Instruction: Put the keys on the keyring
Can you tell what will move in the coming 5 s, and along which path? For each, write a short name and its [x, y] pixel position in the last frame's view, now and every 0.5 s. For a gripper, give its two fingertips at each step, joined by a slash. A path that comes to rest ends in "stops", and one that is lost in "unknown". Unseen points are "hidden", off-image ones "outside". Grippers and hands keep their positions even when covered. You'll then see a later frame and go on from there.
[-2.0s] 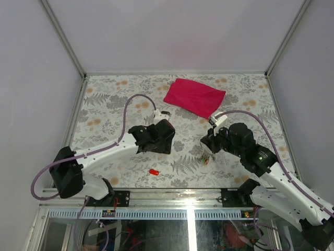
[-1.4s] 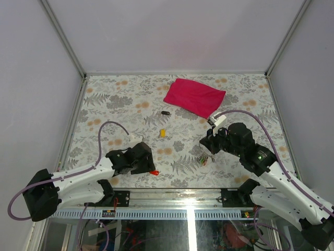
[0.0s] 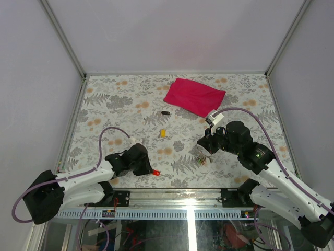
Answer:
key with red tag: [154, 172] [155, 172] [155, 172] [157, 167] [171, 151] [178, 141] [173, 155] [168, 172] stops
robot's left gripper: [150, 172]/[153, 171] [150, 172]/[153, 172] [150, 172]/[153, 172] [152, 170]/[152, 170] [165, 147]/[166, 147] [174, 139]/[175, 140] [174, 141]/[174, 142] [163, 171]/[163, 171] [162, 171]/[165, 173] [160, 170]/[166, 172] [159, 170]/[165, 171]

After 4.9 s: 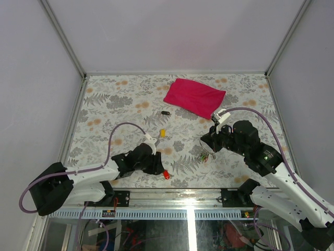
key with red tag: [167, 175] [168, 175] [168, 175] [168, 175] [168, 175] [168, 175] [168, 175] [168, 175] [168, 175] [168, 174] [169, 163]
robot's left gripper: [159, 169]/[165, 171] [162, 171]/[167, 172] [163, 172]/[165, 172] [163, 171]/[163, 171] [163, 171]/[163, 171] [160, 168]/[165, 169] [161, 170]/[166, 170] [162, 171]/[165, 171] [164, 172]/[166, 172] [164, 172]/[165, 172] [165, 161]/[166, 161]

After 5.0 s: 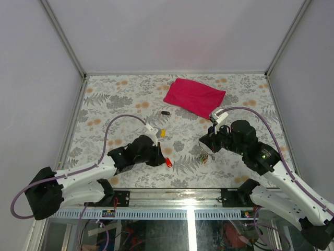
key with red tag: [169, 163] [171, 153] hidden [170, 149] [175, 132] [179, 132] [182, 134] stops
large metal keyring with keys: [206, 150] [207, 150] [207, 151] [204, 151] [199, 145] [197, 141] [195, 143] [193, 144] stops
robot's left gripper: [165, 161]/[166, 161] [166, 152]/[166, 152] [159, 154]/[159, 154] [171, 145]/[172, 145] [176, 129]/[176, 129] [179, 128]/[180, 129] [183, 128]/[183, 129] stops
robot's right gripper: [201, 138]/[201, 138] [201, 138]/[201, 138] [203, 138]/[203, 138] [199, 139]/[199, 139] [196, 132]/[196, 132] [194, 128]/[194, 128] [190, 129]/[190, 129] [187, 131]/[187, 131] stops

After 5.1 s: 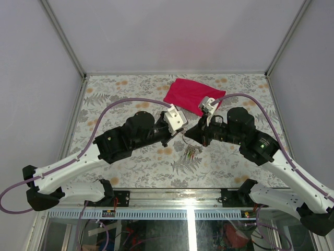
key with red tag: [183, 132] [182, 131] [183, 132] [185, 135] [184, 137] [184, 136] [184, 136] [184, 136] [184, 136] [184, 137] [186, 139]
large metal keyring with keys: [192, 145] [193, 150] [193, 149] [195, 146] [194, 145] [194, 145] [194, 146] [194, 146] [194, 146] [194, 149] [194, 152]
robot's right gripper: [186, 133]/[186, 133] [186, 138]/[186, 138] [187, 138]/[187, 138] [189, 133]/[189, 133] [187, 132]/[187, 132] [187, 133]/[187, 133] [187, 133]/[187, 133] [187, 134]/[187, 134] [187, 135]/[187, 135] [187, 138]/[187, 138] [187, 141]/[187, 141]

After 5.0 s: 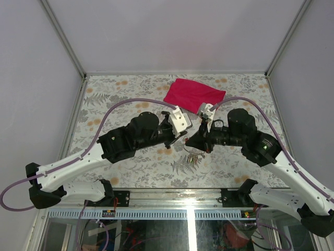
key with red tag: [186, 140] [186, 143] [188, 140] hidden hidden hidden hidden [188, 142] [184, 137] [182, 135] [180, 136]
large metal keyring with keys: [194, 153] [194, 153] [194, 150] [194, 148] [193, 147] [192, 148] [191, 148] [189, 149] [187, 145] [185, 142] [185, 141]
robot's left gripper: [186, 129]/[187, 131] [183, 124]/[186, 130] [179, 123]/[187, 132] [184, 128]/[192, 135] [192, 133]/[193, 134] [192, 134]/[193, 134] [192, 135]/[192, 135] [190, 133]/[191, 133] [185, 127]/[186, 127] [184, 125]/[184, 125] [182, 125]/[183, 126]
robot's right gripper: [186, 142]/[186, 142] [187, 144]/[187, 144] [188, 141]/[188, 141] [189, 138]/[189, 138] [189, 138]/[189, 138] [188, 139]/[189, 136] [192, 141]/[195, 135] [194, 145]/[197, 138] [192, 142]/[197, 136] [186, 139]/[190, 134] [187, 137]/[187, 137]

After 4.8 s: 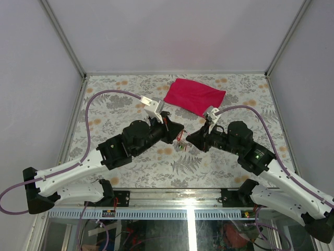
key with red tag: [180, 135] [181, 137] [185, 143] [192, 157] [192, 163] [191, 165] [189, 165] [187, 161] [185, 155] [184, 152] [183, 151]
large metal keyring with keys: [183, 141] [187, 143] [192, 145] [196, 151] [196, 157] [195, 159] [195, 160] [193, 155] [189, 145] [188, 142] [187, 141]
robot's left gripper: [183, 125]/[183, 126] [180, 126]/[181, 126] [177, 124]/[179, 125] [177, 127]/[184, 133] [187, 131]/[192, 144] [195, 140]/[196, 150] [196, 149]/[196, 154] [195, 148]/[195, 150] [186, 135]/[187, 136] [186, 133]/[186, 134] [186, 132]/[186, 133]
robot's right gripper: [187, 138]/[187, 137] [190, 138]/[190, 138] [196, 139]/[196, 139] [201, 145]/[201, 145] [200, 151]/[200, 151] [198, 154]/[198, 154] [198, 154]/[198, 153] [199, 153]/[200, 146] [205, 147]/[208, 139] [199, 142]/[202, 136] [195, 144]/[197, 138]

